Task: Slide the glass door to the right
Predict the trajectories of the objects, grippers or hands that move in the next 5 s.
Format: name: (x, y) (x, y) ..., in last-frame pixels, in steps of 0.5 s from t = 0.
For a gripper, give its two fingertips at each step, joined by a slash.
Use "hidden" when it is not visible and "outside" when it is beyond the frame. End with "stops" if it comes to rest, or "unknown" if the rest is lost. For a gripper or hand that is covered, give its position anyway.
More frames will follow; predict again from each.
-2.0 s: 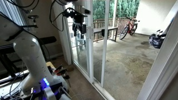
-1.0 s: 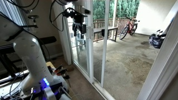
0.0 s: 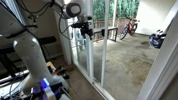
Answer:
gripper: (91, 40)/(86, 39) (91, 38)/(86, 38) (92, 34)/(87, 34) (89, 34)/(84, 34) (89, 34)/(85, 34) (88, 33)/(84, 33) (87, 32)/(83, 32) (88, 32)/(83, 32) stops

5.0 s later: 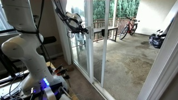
gripper: (88, 34)/(84, 33) (88, 34)/(84, 33) (88, 34)/(84, 33) (88, 33)/(83, 34) (87, 33)/(83, 33) (88, 32)/(84, 33) (88, 34)/(84, 34) (88, 33)/(84, 34) (89, 32)/(85, 33) (89, 31)/(86, 31) (89, 31)/(86, 31)

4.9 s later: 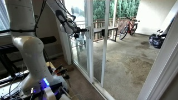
white-framed sliding glass door: (81, 36) (82, 36) (83, 36) (84, 37) (85, 37) (86, 38) (89, 39) (93, 41) (98, 42) (101, 43) (102, 43)
gripper: (89, 31)/(86, 31) (90, 32)/(87, 31) (94, 29)/(90, 27) (95, 29)/(91, 28) (96, 30)/(92, 28) (99, 32)/(95, 29) (103, 34)/(100, 31) (110, 36)/(106, 32) (120, 37)/(115, 33) (126, 38)/(120, 34) (126, 43)/(121, 37)

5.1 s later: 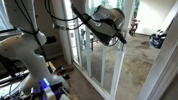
white-framed sliding glass door: (102, 43) (104, 44) (107, 45) (109, 45) (111, 46) (113, 46) (115, 47) (116, 47) (116, 47) (119, 48) (121, 48)
gripper: (126, 43)/(121, 37) (127, 45)/(123, 37) (130, 47)/(127, 38) (134, 48)/(131, 39) (138, 48)/(134, 39) (141, 48)/(137, 39) (146, 49)/(142, 38) (147, 49)/(142, 38) (148, 49)/(143, 38) (151, 51)/(149, 39) (146, 54)/(146, 41)

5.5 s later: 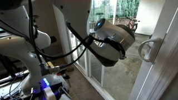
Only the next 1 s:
gripper: (125, 57)/(126, 47) (128, 64)/(130, 53) (128, 66)/(130, 54)

